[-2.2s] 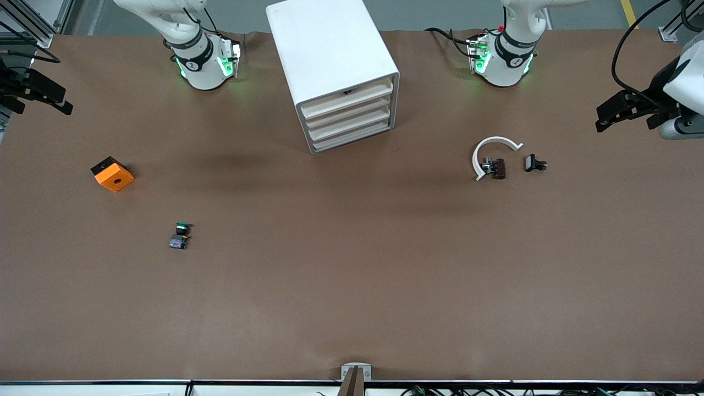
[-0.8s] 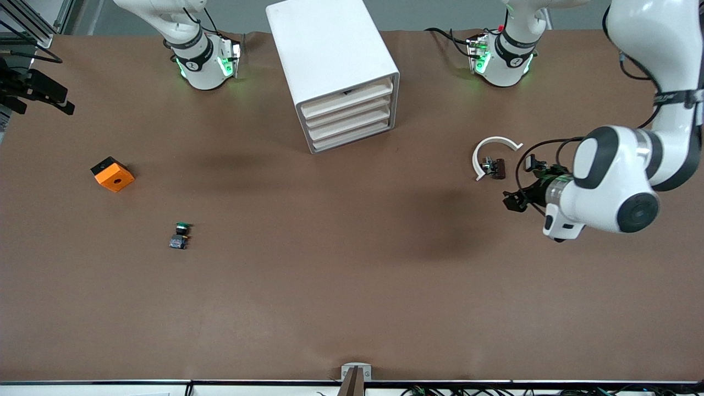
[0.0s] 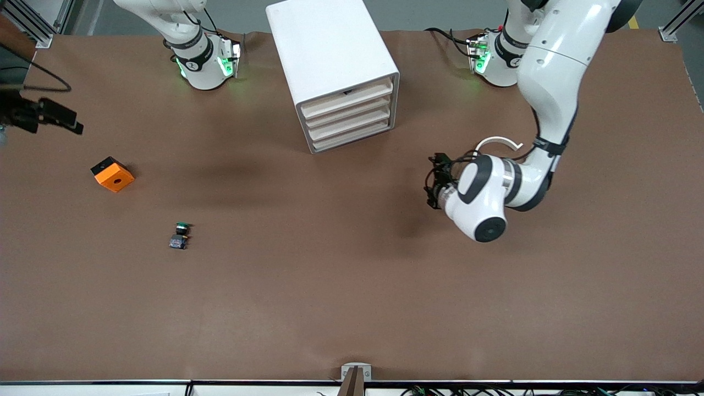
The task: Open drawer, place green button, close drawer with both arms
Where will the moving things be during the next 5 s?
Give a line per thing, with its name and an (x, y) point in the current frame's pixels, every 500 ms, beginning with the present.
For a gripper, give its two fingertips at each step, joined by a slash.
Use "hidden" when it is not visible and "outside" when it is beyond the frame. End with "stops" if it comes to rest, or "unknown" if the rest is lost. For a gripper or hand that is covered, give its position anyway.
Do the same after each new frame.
green push button: (179, 235) (179, 235) (179, 235) (179, 235) (179, 235) (179, 235) (184, 231) (198, 221) (211, 210) (267, 184) (315, 159)
white drawer: (342, 95) (342, 95) (342, 95) (342, 95) (345, 103) (353, 124) (359, 138) (360, 141) stops
robot's left gripper: (428, 187)/(432, 160) (393, 160)/(393, 134) (370, 137)/(368, 116) (364, 121)/(362, 110) (363, 119)/(363, 116) (379, 147)/(378, 145) (384, 159)/(384, 156) (396, 186)/(395, 166) (427, 219)/(430, 188) (464, 234)/(479, 203) (502, 227)/(533, 205)
robot's right gripper: (37, 127)/(80, 128) (53, 159)/(92, 161) (107, 193)/(140, 196) (134, 216)/(163, 221) (155, 233)/(182, 238) (163, 238)/(190, 242) (170, 240)/(191, 243) (173, 241)/(185, 242) (194, 220)/(207, 225) (258, 189)/(269, 196) (310, 158)/(321, 166)

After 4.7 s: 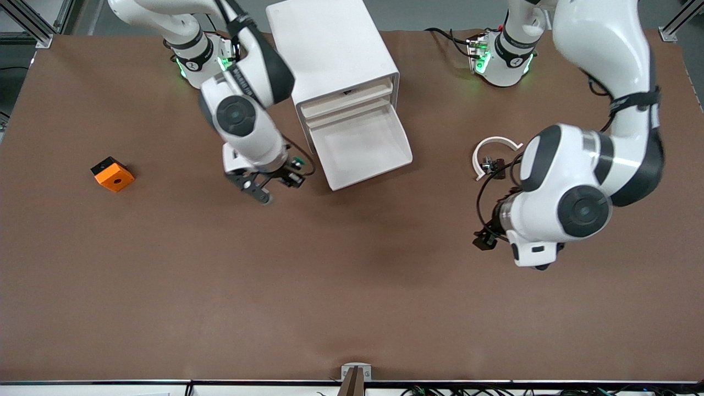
green push button: (292, 173) (329, 151) (345, 153) (349, 150) (348, 151) (348, 153) (348, 153) (346, 152) (341, 142) (336, 129) hidden
white drawer: (361, 144) (361, 144) (361, 144) (361, 144) (361, 144) (361, 144) (361, 144) (359, 142) (354, 132) (348, 116) (344, 102)
robot's left gripper: (478, 235)/(499, 205) (508, 223)/(541, 205) (505, 210)/(541, 200) (470, 199)/(504, 193) (445, 190)/(477, 187) (427, 184)/(458, 183) (407, 177)/(437, 174) (386, 177)/(414, 170) (376, 170)/(403, 163) (361, 153)/(388, 146) (350, 136)/(377, 129)
robot's right gripper: (282, 176)/(293, 184) (319, 151)/(329, 160) (335, 154)/(345, 162) (341, 147)/(350, 156) (338, 150)/(347, 159) (339, 146)/(358, 166) (318, 155)/(342, 176) (245, 173)/(277, 189) (141, 181)/(179, 187) (50, 172)/(91, 170) (33, 166)/(75, 163)

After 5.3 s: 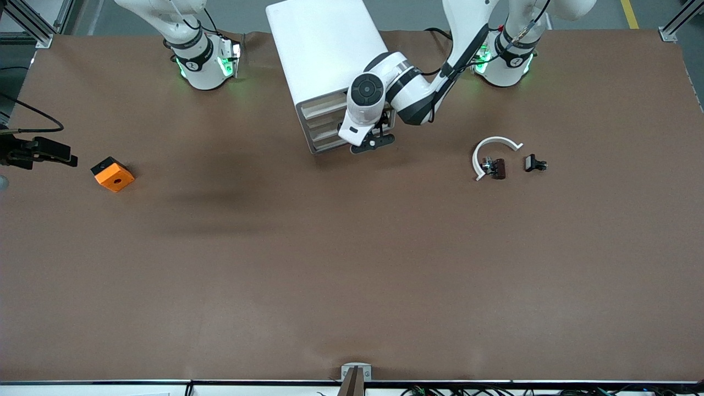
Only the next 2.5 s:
robot's left gripper: (348, 134)/(374, 126) (373, 169)/(400, 155) (469, 199)/(500, 182) (537, 191)/(572, 176) (600, 137)/(646, 131) (598, 99)/(646, 95)
robot's right gripper: (33, 165)/(75, 163) (31, 165)/(73, 162) (21, 154)/(64, 152) outside/(45, 129) (2, 120)/(49, 118) (8, 114)/(55, 113)

